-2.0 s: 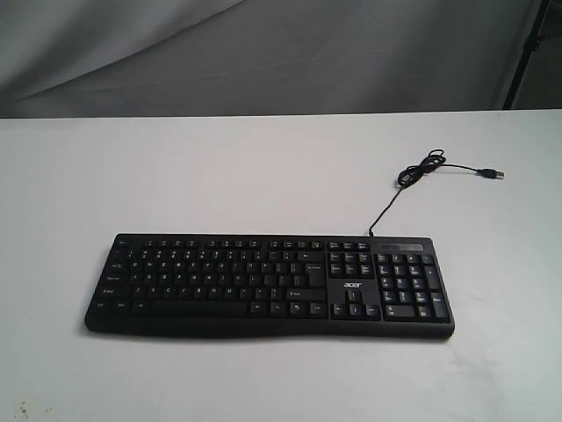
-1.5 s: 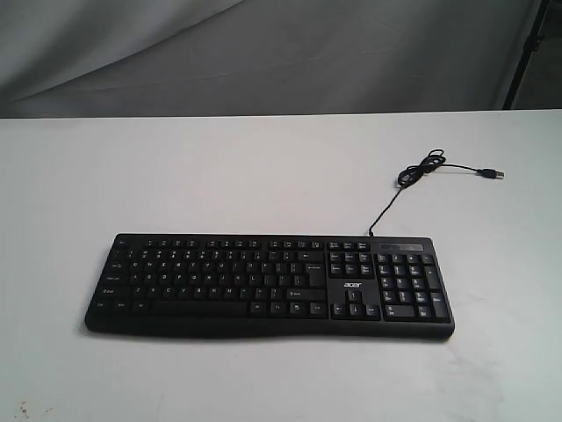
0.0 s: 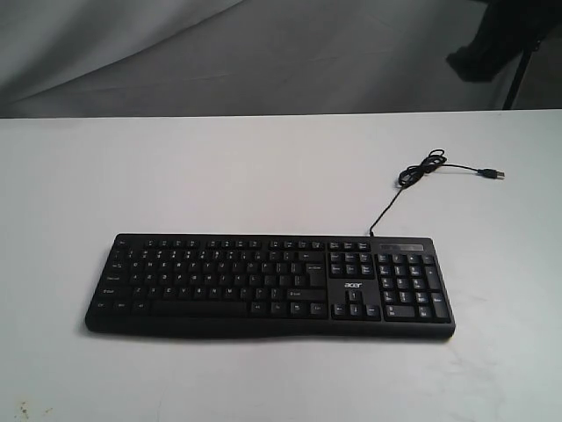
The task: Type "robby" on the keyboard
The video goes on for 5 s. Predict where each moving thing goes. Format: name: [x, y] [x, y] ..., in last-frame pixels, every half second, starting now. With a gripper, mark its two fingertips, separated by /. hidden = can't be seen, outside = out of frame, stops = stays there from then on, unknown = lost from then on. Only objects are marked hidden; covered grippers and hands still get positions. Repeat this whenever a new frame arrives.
robot's right gripper: outside [350, 5]/[350, 5] [224, 128]/[224, 128] [190, 198]/[190, 198] [171, 246]/[171, 246] [163, 255]/[163, 255] [166, 252]/[166, 252] [171, 257]/[171, 257] [172, 260]/[172, 260] [173, 264]/[173, 264] [163, 230]/[163, 230]

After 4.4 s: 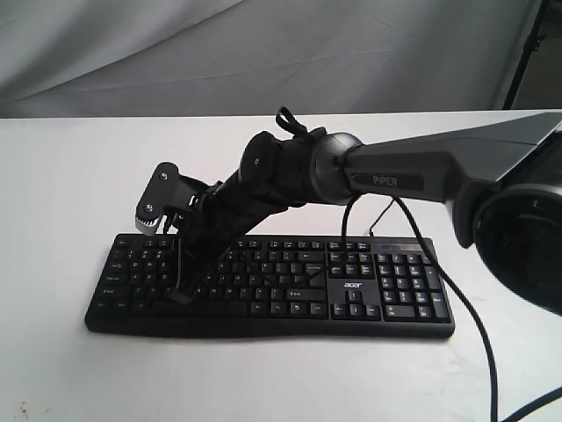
robot's right gripper: [173, 264]/[173, 264] [164, 241]/[164, 241] [228, 236]/[228, 236] [240, 248]/[240, 248] [239, 247]/[239, 247] [242, 242]/[242, 242] [244, 255]/[244, 255] [244, 261]/[244, 261] [245, 267]/[245, 267] [240, 249]/[240, 249] [191, 277]/[191, 277]

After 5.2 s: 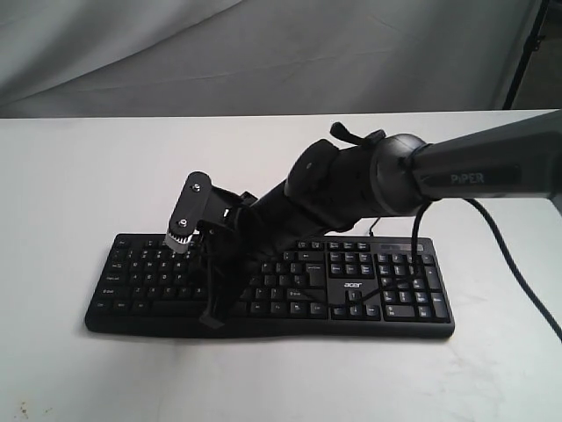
robot's right gripper: [193, 280]/[193, 280] [193, 285]/[193, 285] [190, 285]/[190, 285] [189, 284]/[189, 284] [191, 288]/[191, 288] [189, 282]/[189, 282] [190, 286]/[190, 286] [195, 259]/[195, 259] [196, 264]/[196, 264] [207, 254]/[207, 254] [202, 259]/[202, 259]

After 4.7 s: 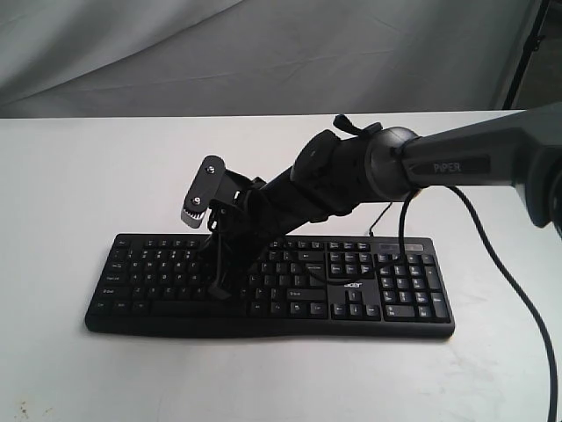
robot's right gripper: [206, 256]/[206, 256] [202, 258]/[202, 258] [201, 258]/[201, 258] [199, 256]/[199, 256] [199, 256]/[199, 256] [197, 246]/[197, 246] [192, 220]/[192, 220] [230, 118]/[230, 118] [400, 136]/[400, 136] [501, 162]/[501, 162] outside

